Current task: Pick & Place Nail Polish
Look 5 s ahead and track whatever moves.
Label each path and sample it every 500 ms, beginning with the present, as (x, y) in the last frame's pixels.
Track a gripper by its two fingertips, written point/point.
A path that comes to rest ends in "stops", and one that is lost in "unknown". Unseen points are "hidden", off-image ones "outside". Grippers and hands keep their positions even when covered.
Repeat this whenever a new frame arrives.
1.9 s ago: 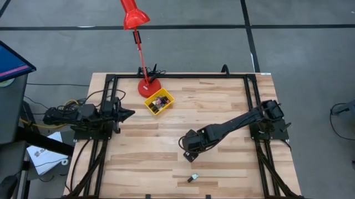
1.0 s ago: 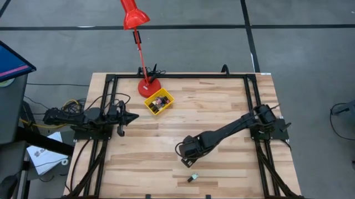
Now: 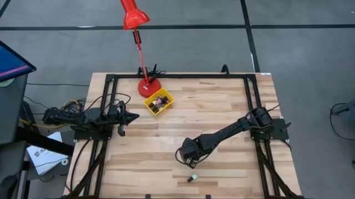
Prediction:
robot's right gripper: (195, 156)/(196, 155) (185, 142)/(185, 141) (168, 107)/(168, 105) (166, 93)/(167, 92) (164, 99)/(165, 98) (165, 98)/(167, 97) (165, 98)/(166, 96) (164, 99)/(167, 94) (167, 103)/(170, 98) (172, 133)/(172, 125) (183, 160)/(181, 153)

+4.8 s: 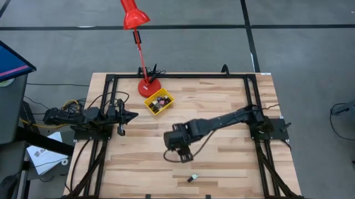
mint green nail polish bottle: (192, 178) hidden hidden hidden hidden hidden hidden hidden hidden hidden (161, 98)
robot's right gripper: (178, 151)/(176, 143) (189, 173)/(186, 165) (191, 186)/(188, 179) (192, 185)/(190, 179) (188, 177)/(187, 176) (162, 132)/(162, 130) (156, 96)/(157, 94) (157, 92)/(157, 91) (157, 96)/(158, 95) (156, 98)/(158, 95) (170, 69)/(171, 64)

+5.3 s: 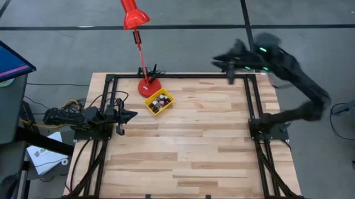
robot's left gripper: (138, 113)/(138, 113) (138, 113)/(138, 113) (138, 113)/(138, 113) (138, 113)/(138, 113) (138, 113)/(138, 113) (138, 113)/(138, 113) (138, 113)/(138, 113) (138, 117)/(138, 117) (136, 125)/(136, 125) (136, 126)/(136, 126) (136, 128)/(136, 128)
robot's right gripper: (209, 63)/(210, 59) (230, 88)/(230, 87) (233, 103)/(233, 103) (225, 112)/(225, 112) (224, 120)/(224, 120) stops

